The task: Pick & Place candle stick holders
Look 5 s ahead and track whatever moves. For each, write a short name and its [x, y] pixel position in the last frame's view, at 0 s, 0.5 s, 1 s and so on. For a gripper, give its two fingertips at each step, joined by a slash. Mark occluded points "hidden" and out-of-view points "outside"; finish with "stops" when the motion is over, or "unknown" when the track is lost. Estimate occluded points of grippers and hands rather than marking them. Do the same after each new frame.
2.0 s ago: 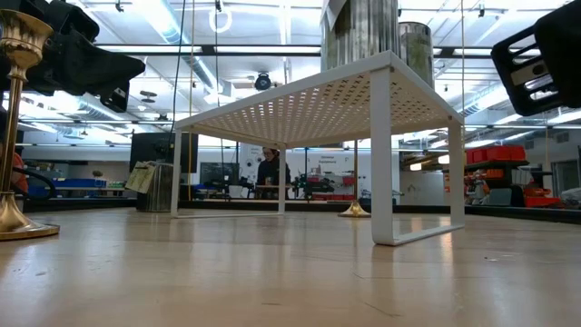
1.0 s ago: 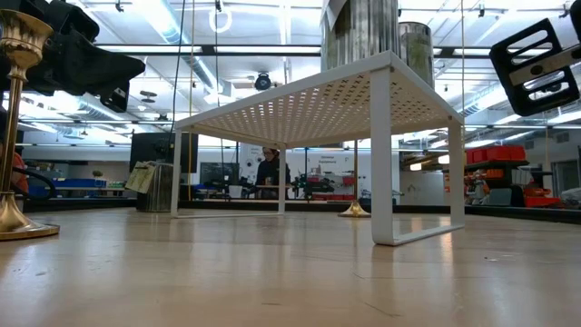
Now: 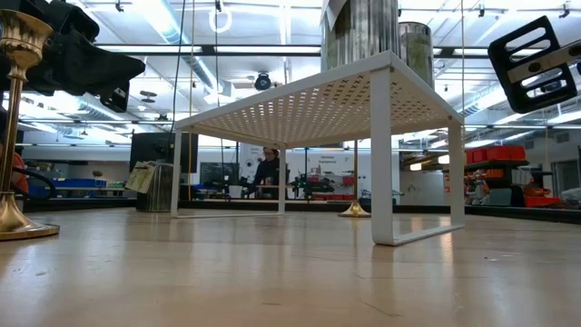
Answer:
short brass candlestick holder: hidden hidden hidden hidden hidden hidden hidden [291, 4] [281, 23] [266, 42] [259, 40]
robot's right gripper: outside outside outside outside outside outside outside outside [279, 4]/[279, 5] [262, 29]/[262, 30] [257, 21]/[257, 22]

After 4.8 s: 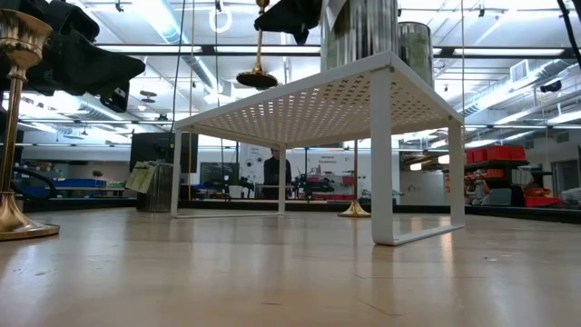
short brass candlestick holder: [260, 42] [258, 37] [257, 36] [261, 46] [267, 64] [274, 82] [278, 89] [282, 86] [285, 80] [288, 77] [292, 68]
robot's right gripper: [259, 23]/[259, 24] [256, 17]/[256, 18] [256, 14]/[256, 15] [258, 23]/[258, 24] [263, 45]/[263, 46] [270, 74]/[271, 75] [275, 87]/[275, 88] [280, 85]/[280, 86] [284, 77]/[284, 77] [284, 62]/[284, 63] [291, 60]/[291, 60]

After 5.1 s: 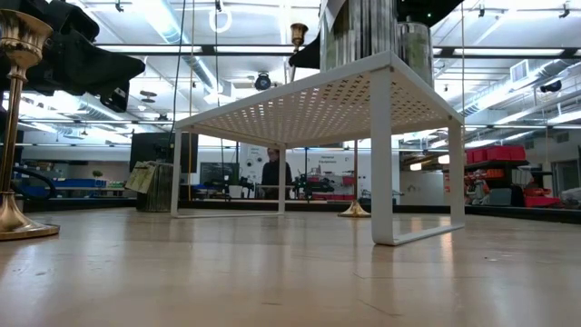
short brass candlestick holder: [293, 66] [290, 76] [291, 80] [290, 77] [288, 82] stops
robot's right gripper: [291, 60]/[291, 60] [287, 72]/[287, 72] [289, 79]/[289, 79] [288, 73]/[288, 74] [284, 83]/[284, 84] [284, 84]/[284, 85] [284, 85]/[285, 90] [284, 81]/[285, 93] [292, 70]/[294, 84] [298, 78]/[301, 91] [313, 89]/[321, 102]

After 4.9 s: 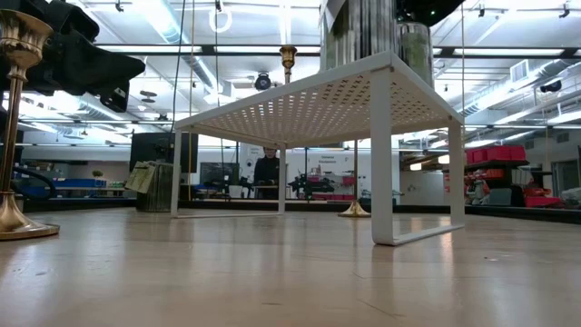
tall brass candlestick holder: [355, 162] [355, 162] [355, 162] [355, 162] [355, 162] [355, 162] [356, 152] [357, 139] [358, 124] hidden hidden
robot's right gripper: [308, 89]/[315, 103] [334, 104]/[342, 114] [346, 127]/[352, 135] [343, 125]/[348, 131] [343, 125]/[347, 129] [344, 126]/[346, 129] [344, 121]/[346, 124] [347, 104]/[349, 107] [348, 72]/[350, 76] [357, 48]/[359, 51] [358, 49]/[360, 53]

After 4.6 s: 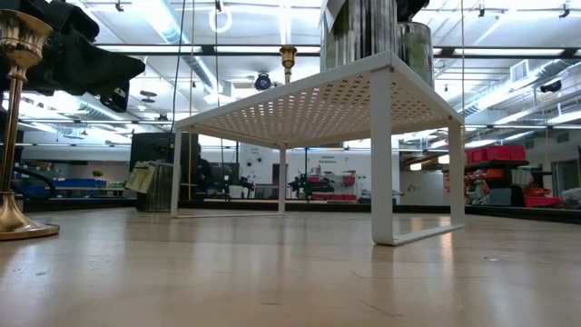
robot's right gripper: [358, 48]/[360, 52] [358, 49]/[360, 53] [360, 50]/[362, 54] [360, 50]/[362, 54] [364, 53]/[364, 57] [365, 54]/[365, 57] [365, 53]/[365, 57] [366, 52]/[366, 56] [358, 45]/[358, 48] [344, 15]/[343, 21] outside

